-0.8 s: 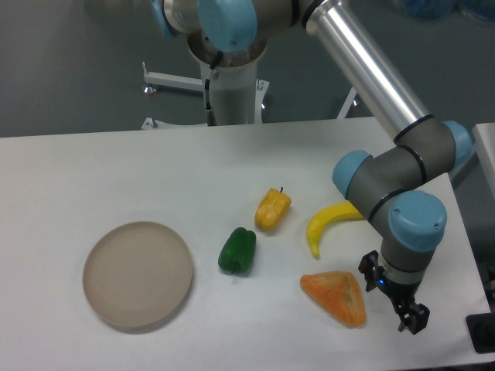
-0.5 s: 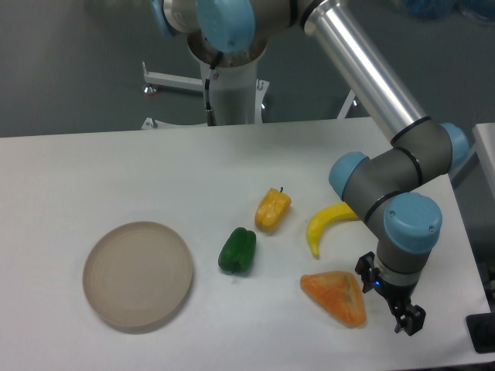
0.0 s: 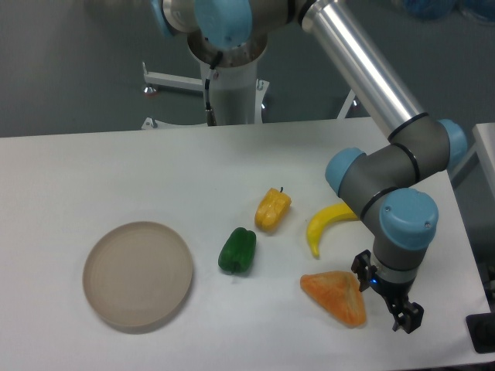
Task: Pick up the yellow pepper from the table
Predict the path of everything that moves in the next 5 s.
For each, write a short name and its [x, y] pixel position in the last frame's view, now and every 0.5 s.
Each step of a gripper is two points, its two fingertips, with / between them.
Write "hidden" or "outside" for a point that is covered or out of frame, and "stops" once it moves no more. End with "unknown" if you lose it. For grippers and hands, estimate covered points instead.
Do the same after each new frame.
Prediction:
yellow pepper: [272, 209] [272, 209] [272, 209] [272, 209] [272, 209] [272, 209] [272, 209] [270, 209] [272, 210] [285, 214] [315, 224]
gripper: [399, 326]/[367, 290] [379, 296]/[349, 260] [356, 225]/[324, 195] [329, 206]/[294, 185] [308, 202]/[272, 184] [293, 204]/[259, 186] [292, 205]/[258, 186] [286, 207]/[256, 189] [279, 206]/[261, 195] [290, 210]/[277, 202] [332, 222]/[318, 212]

